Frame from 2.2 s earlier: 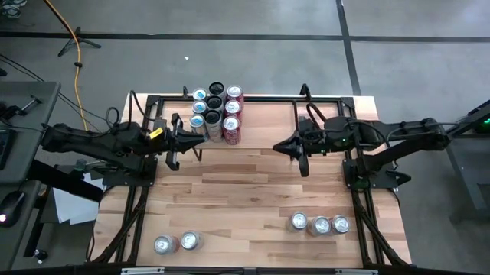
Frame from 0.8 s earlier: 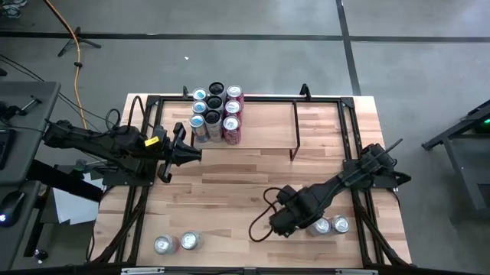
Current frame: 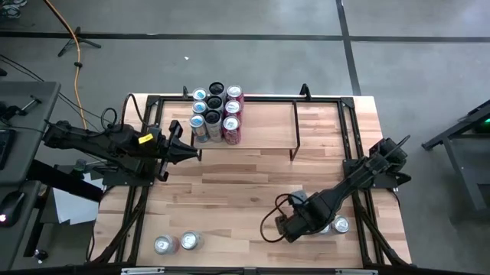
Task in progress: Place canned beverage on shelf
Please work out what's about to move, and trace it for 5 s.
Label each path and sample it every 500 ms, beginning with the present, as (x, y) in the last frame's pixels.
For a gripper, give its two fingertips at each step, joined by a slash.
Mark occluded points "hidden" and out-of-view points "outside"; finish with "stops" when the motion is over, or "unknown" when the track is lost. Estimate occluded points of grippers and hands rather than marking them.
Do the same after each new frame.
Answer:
silver and red soda can: hidden hidden hidden hidden (266, 128) (265, 131) (262, 147) (257, 157) (256, 159) (249, 151) (236, 147)
robot's left gripper: (197, 151)/(197, 151) (197, 151)/(197, 151) (197, 151)/(197, 151) (197, 148)/(197, 148) (191, 140)/(191, 140) (218, 139)/(218, 139) (229, 139)/(231, 154) (247, 149)/(249, 168) (255, 154)/(256, 171) (250, 152)/(250, 163) (234, 145)/(237, 155)
robot's right gripper: (286, 225)/(307, 220) (285, 225)/(304, 222) (288, 219)/(298, 207) (276, 149)/(280, 135) (273, 133)/(273, 118) (271, 134)/(272, 121) (268, 152)/(266, 137) (266, 163)/(261, 147) (263, 165)/(258, 149) (269, 161)/(264, 142) (268, 158)/(267, 141)

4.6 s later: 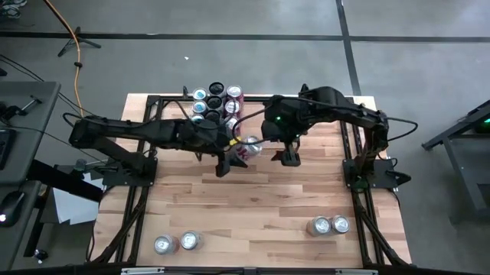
silver and red soda can: (247, 149) (234, 146) (238, 135) (239, 130) (240, 128) (240, 134) (241, 141) (246, 139) (262, 139) (269, 137) (265, 132)
robot's left gripper: (245, 148)/(246, 159) (233, 146)/(236, 156) (239, 135)/(243, 143) (241, 131)/(245, 140) (242, 130)/(246, 138) (243, 136)/(247, 146) (247, 141)/(250, 153) (248, 141)/(251, 154) (235, 139)/(237, 153) (201, 116)/(202, 129) (200, 111)/(202, 123)
robot's right gripper: (272, 159)/(269, 140) (259, 159)/(259, 143) (239, 136)/(243, 125) (237, 134)/(241, 122) (235, 132)/(239, 121) (235, 140)/(238, 128) (231, 145)/(233, 131) (232, 145)/(234, 131) (251, 137)/(254, 123) (263, 134)/(268, 124) (253, 127)/(262, 117)

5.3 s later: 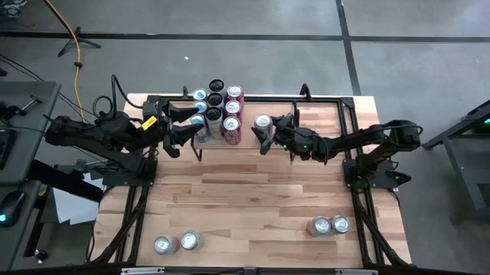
robot's right gripper: (252, 126)/(262, 116) (252, 129)/(262, 118) (261, 127)/(270, 115) (272, 129)/(280, 115) (278, 142)/(278, 142) (276, 129)/(276, 129) (266, 118)/(266, 118) (270, 97)/(271, 96) (257, 121)/(262, 103) (257, 137)/(262, 118) (257, 138)/(261, 120)

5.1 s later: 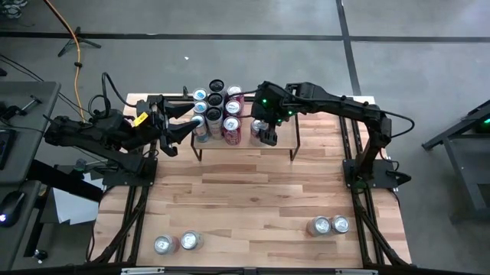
robot's right gripper: (257, 136)/(259, 119) (256, 137)/(254, 122) (252, 136)/(250, 121) (253, 135)/(253, 120) (254, 136)/(254, 120) (254, 135)/(253, 120) (253, 136)/(253, 119) (253, 131)/(254, 111) (269, 148)/(272, 129) (263, 149)/(269, 138) (260, 142)/(260, 142)

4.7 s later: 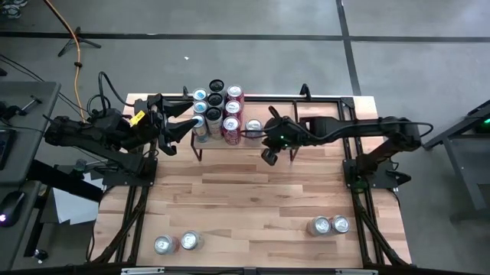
robot's left gripper: (193, 104)/(196, 117) (193, 103)/(196, 117) (193, 103)/(196, 117) (193, 104)/(196, 117) (193, 104)/(196, 117) (193, 104)/(196, 117) (193, 104)/(196, 117) (194, 104)/(196, 118) (198, 109)/(200, 123) (198, 110)/(202, 124) (200, 114)/(204, 128)
robot's right gripper: (263, 142)/(264, 141) (260, 140)/(260, 139) (259, 126)/(259, 126) (260, 99)/(260, 99) (249, 104)/(249, 104) (246, 111)/(246, 111) (244, 118)/(244, 118) (267, 104)/(267, 104) (282, 120)/(282, 120) (275, 130)/(275, 130) (274, 126)/(274, 126)

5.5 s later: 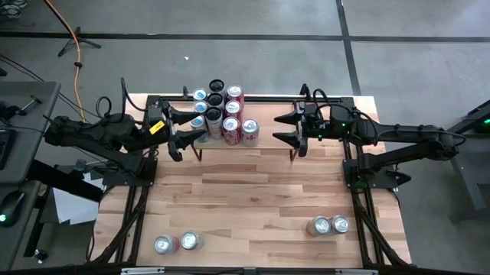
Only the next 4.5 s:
silver and red soda can: (338, 225) (338, 225) (338, 225) hidden hidden hidden hidden (324, 192) (288, 150) (279, 127)
robot's right gripper: (273, 133)/(274, 120) (273, 136)/(274, 118) (306, 176)/(310, 161) (341, 225)/(345, 207) (341, 232)/(344, 213) (339, 233)/(342, 215) (337, 234)/(340, 218) (341, 205)/(343, 189) (291, 154)/(296, 139) (275, 135)/(284, 124)

